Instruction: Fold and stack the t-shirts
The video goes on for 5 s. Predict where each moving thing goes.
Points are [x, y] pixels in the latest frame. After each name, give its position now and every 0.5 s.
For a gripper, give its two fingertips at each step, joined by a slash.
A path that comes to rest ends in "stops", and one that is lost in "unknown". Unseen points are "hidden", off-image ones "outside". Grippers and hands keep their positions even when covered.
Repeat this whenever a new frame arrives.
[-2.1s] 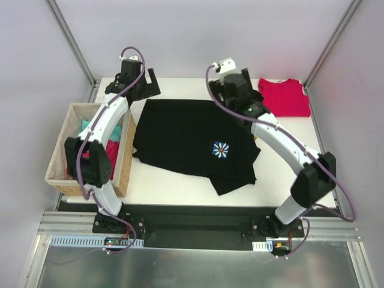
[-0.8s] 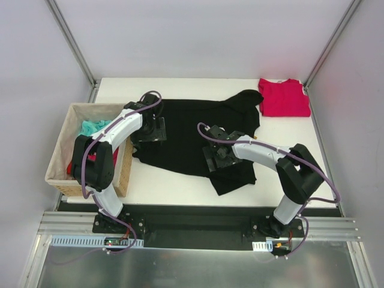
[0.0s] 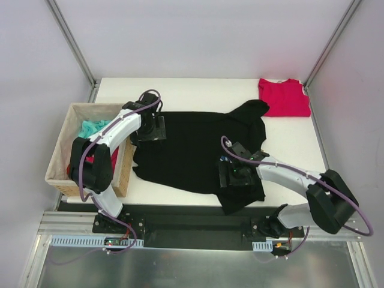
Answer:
black t-shirt with daisy print: [205, 154] [209, 160] [209, 160] [209, 160] [208, 162] stops
robot's left gripper: [140, 145]/[161, 143] [142, 144]/[163, 140] [161, 148]/[182, 147] [156, 169]/[176, 167] [153, 179]/[173, 176] [150, 130]/[172, 130] [130, 131]/[150, 136] [150, 127]/[162, 131] [146, 138]/[153, 139] [144, 136]/[152, 136] [144, 132]/[150, 132]
robot's right gripper: [221, 187]/[240, 186] [234, 194]/[254, 195] [224, 157]/[245, 155] [230, 141]/[252, 139] [230, 142]/[251, 140] [230, 130]/[252, 127] [228, 136]/[249, 133] [226, 134]/[247, 131] stops

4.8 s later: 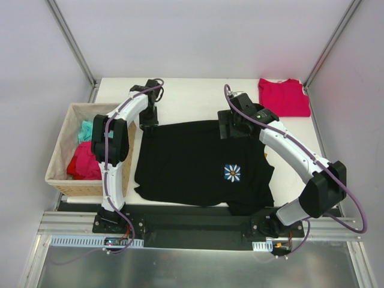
robot's left gripper: [145, 132]/[151, 132] [144, 135]/[149, 135] [147, 135]/[148, 135] [147, 110]/[148, 110] [141, 112]/[149, 111] [135, 117]/[155, 114] [143, 127]/[146, 127] [140, 118]/[148, 117] [136, 121]/[144, 120] [139, 120]/[144, 119] [140, 119]/[144, 119]

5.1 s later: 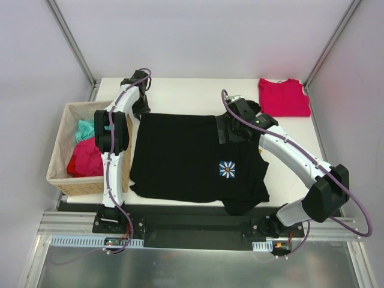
robot's left gripper: [140, 119]/[144, 119] [141, 122]/[143, 121] [142, 121]/[142, 121] [143, 107]/[143, 107] [140, 108]/[145, 107] [134, 109]/[150, 106] [140, 126]/[157, 123] [149, 142]/[165, 141] [149, 149]/[165, 147] [151, 154]/[167, 152] [151, 155]/[167, 153]
robot's right gripper: [222, 138]/[243, 135] [223, 140]/[243, 136] [223, 141]/[243, 137] [223, 141]/[243, 137] [222, 141]/[243, 137] [220, 142]/[240, 138] [212, 153]/[231, 147] [198, 166]/[215, 157] [200, 169]/[217, 160] [210, 156]/[229, 150] [216, 153]/[234, 149]

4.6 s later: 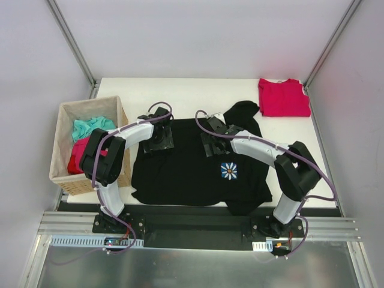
black t-shirt with daisy print: [204, 161] [204, 166] [204, 170] stops
robot's left gripper: [151, 154]/[167, 152] [150, 155]/[166, 153] [149, 164]/[165, 161] [152, 169]/[168, 167] [156, 112]/[176, 110] [142, 122]/[160, 120] [143, 128]/[161, 126] stops
robot's right gripper: [212, 152]/[231, 146] [216, 154]/[234, 150] [214, 165]/[233, 162] [219, 180]/[239, 175] [227, 116]/[250, 115] [243, 117]/[258, 116] [254, 114]/[263, 114] [254, 112]/[264, 113] [254, 113]/[260, 113] [254, 117]/[259, 118] [256, 118]/[256, 118]

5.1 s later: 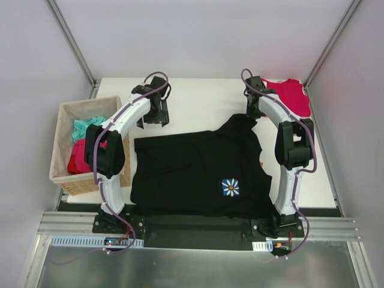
robot's left gripper: [143, 127]/[161, 125] [143, 127]/[161, 125] [143, 127]/[161, 125] [144, 128]/[162, 127] [144, 129]/[162, 128] [144, 130]/[162, 129] [144, 130]/[162, 129] [144, 130]/[162, 129] [144, 130]/[162, 129] [144, 130]/[162, 129] [153, 139]/[172, 139]
robot's right gripper: [255, 118]/[256, 118] [254, 114]/[254, 114] [247, 84]/[247, 84] [239, 121]/[257, 119] [246, 117]/[263, 115] [250, 117]/[258, 116] [255, 117]/[255, 117] [250, 118]/[250, 118] [232, 86]/[232, 85] [225, 109]/[243, 107] [217, 136]/[237, 129]

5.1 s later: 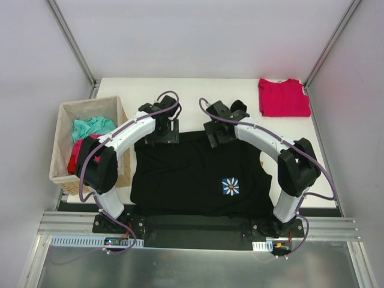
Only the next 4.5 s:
robot's left gripper: [153, 144]/[172, 144] [147, 167]/[165, 166] [145, 171]/[163, 170] [146, 167]/[164, 166] [143, 137]/[163, 137] [128, 143]/[144, 144] [128, 146]/[137, 146] [134, 150]/[142, 150] [132, 146]/[139, 146] [132, 142]/[139, 141]
robot's right gripper: [217, 143]/[236, 136] [218, 167]/[236, 160] [223, 169]/[228, 167] [219, 164]/[233, 158] [222, 120]/[239, 117] [226, 123]/[242, 120] [226, 125]/[242, 122] [225, 127]/[241, 124] stops

